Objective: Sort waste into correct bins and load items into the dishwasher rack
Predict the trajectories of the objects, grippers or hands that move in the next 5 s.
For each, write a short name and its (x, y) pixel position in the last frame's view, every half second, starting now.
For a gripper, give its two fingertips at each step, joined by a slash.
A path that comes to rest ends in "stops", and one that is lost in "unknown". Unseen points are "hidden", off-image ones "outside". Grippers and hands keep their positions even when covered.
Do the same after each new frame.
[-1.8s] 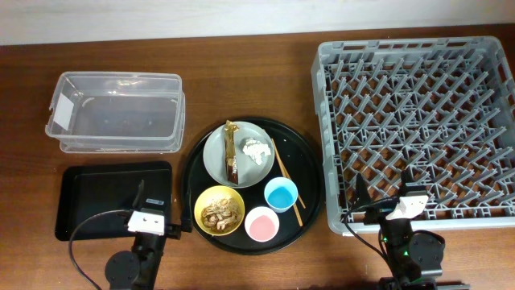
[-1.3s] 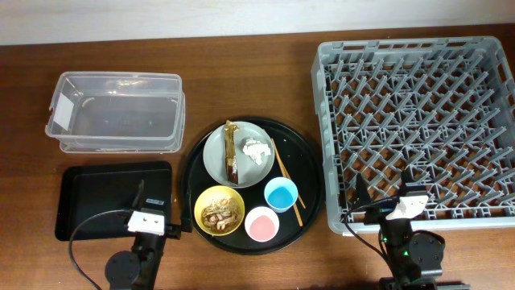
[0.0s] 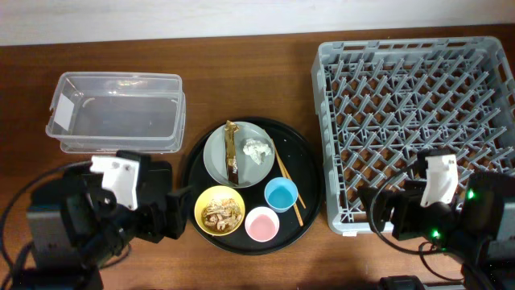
pink cup: (262, 224) (262, 224) (257, 223) (294, 181) (289, 189) (362, 176) (384, 175) (379, 177) hidden (379, 176) (379, 176)
blue cup: (281, 194) (281, 194) (281, 194) (281, 194) hidden (281, 194) (281, 194) (282, 195) (278, 173) (274, 156) (275, 158)
robot's left gripper: (148, 180)/(193, 190) (231, 210)/(254, 217) (241, 221)/(241, 221) (270, 170)/(270, 170) (271, 173)/(271, 177) (217, 161)/(248, 168) (215, 163)/(247, 170) (263, 183)/(285, 192) (261, 191)/(261, 191) (256, 149)/(256, 149) (256, 150)/(256, 150)
robot's right gripper: (359, 190)/(402, 185) (358, 193)/(400, 191) (358, 196)/(400, 194) (325, 212)/(341, 177) (301, 210)/(302, 186) (394, 181)/(417, 189) (372, 172)/(406, 184) (372, 179)/(410, 187) (366, 189)/(403, 192) (297, 187)/(315, 157) (274, 194)/(281, 159)

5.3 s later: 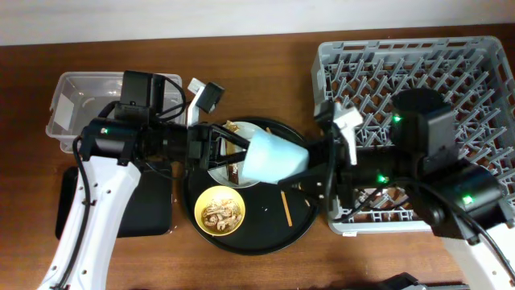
blue cup: (274, 159) (435, 160) (427, 176) (418, 180) stops
yellow bowl: (220, 210) (220, 210) (220, 210) (220, 210) (214, 205) (199, 193) (168, 192) (146, 186) (143, 179) (147, 179) (169, 188)
food scraps: (220, 214) (220, 214) (220, 214) (220, 214) (214, 210) (199, 198) (163, 200) (136, 207) (134, 208) (134, 205) (133, 204)
robot's left gripper: (257, 149)/(256, 152) (240, 159)/(257, 162) (238, 160)/(257, 163) (225, 193)/(254, 198) (234, 215)/(249, 215) (232, 213)/(232, 213) (169, 173)/(169, 173) (137, 172)/(137, 172) (137, 171)/(137, 171) (141, 174)/(141, 174) (169, 184)/(169, 184)
robot's right gripper: (282, 183)/(287, 161) (423, 175)/(446, 189) (414, 162)/(445, 181) (386, 160)/(427, 171) (375, 165)/(416, 172) stops

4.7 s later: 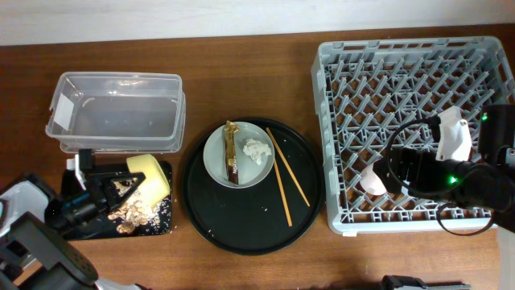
yellow bowl: (149, 179) (182, 195) (218, 211) (225, 214) stops
gold and brown wrapper: (231, 152) (231, 152) (231, 152) (231, 152) hidden hidden hidden (124, 116) hidden hidden hidden
crumpled white tissue: (257, 151) (257, 151) (257, 151) (257, 151) (257, 151) (257, 151) (245, 144) (216, 132) (142, 114) hidden hidden
robot's left gripper: (145, 175)/(145, 175) (195, 195)/(195, 195) (226, 213)/(248, 216) (217, 161)/(241, 163) (206, 124)/(206, 124) (148, 116)/(169, 109) (238, 150)/(260, 154) (204, 112)/(204, 112) (143, 118)/(174, 113) (138, 158)/(193, 166) (97, 151)/(163, 164)

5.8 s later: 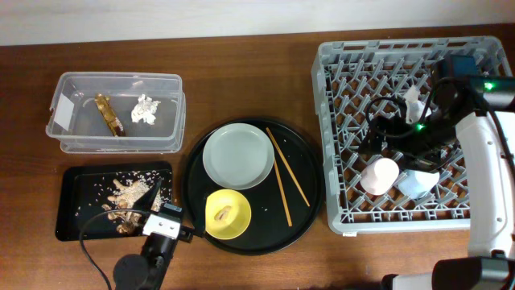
yellow bowl: (225, 214) (225, 214) (225, 214) (234, 209) (256, 196) (331, 159) (372, 105) (382, 90) (371, 101) (360, 111) (353, 112)
grey plate: (238, 155) (238, 155) (238, 155) (237, 156) (234, 159) (234, 159) (234, 159) (234, 159) (234, 159) (234, 159) (230, 166)
robot's right gripper: (360, 151)/(398, 165) (359, 150)/(397, 164) (248, 196)/(280, 185) (239, 213)/(260, 211) (279, 194)/(279, 194) (361, 161)/(361, 161) (408, 123)/(409, 123) (421, 104)/(421, 104) (405, 109)/(406, 109) (354, 125)/(378, 113) (245, 185)/(265, 183)

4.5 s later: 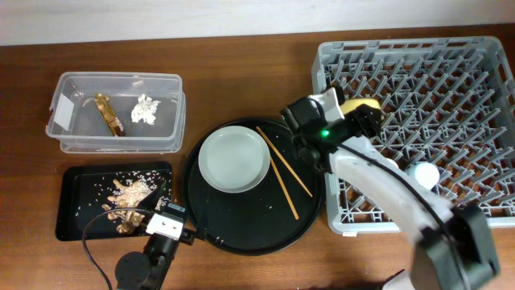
grey plate: (234, 159) (230, 166) (242, 164) (293, 138) (353, 124) (413, 109) stops
wooden chopstick: (279, 178) (279, 178) (279, 178) (279, 178) (279, 178) (279, 178) (311, 150) (394, 79) (379, 107) hidden hidden
wooden chopstick: (285, 161) (285, 161) (285, 161) (285, 161) (285, 161) (285, 161) (286, 162) (288, 166) (288, 166) (327, 114) (366, 76)
robot's right gripper: (354, 125)/(378, 113) (245, 185)/(265, 183) (257, 186)/(258, 186) (419, 108)/(419, 108) (446, 103)/(447, 103) (275, 190)/(296, 181) (287, 198)/(288, 198) (386, 117)/(386, 117) (331, 134)/(352, 129) (292, 179)/(300, 177) (387, 91)/(388, 91)

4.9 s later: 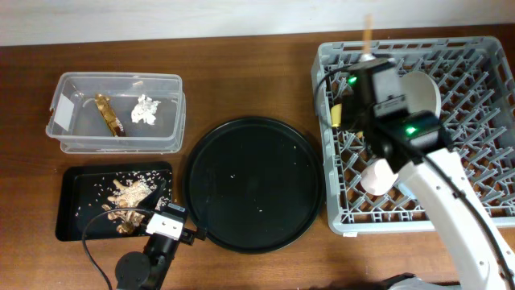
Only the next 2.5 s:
wooden chopstick: (365, 63) (366, 115) stops
robot's right gripper: (362, 99)/(363, 99) (374, 109)/(392, 108) (377, 217)/(425, 183) (364, 202)/(411, 190) (332, 190)/(369, 171) (332, 190)/(369, 171)

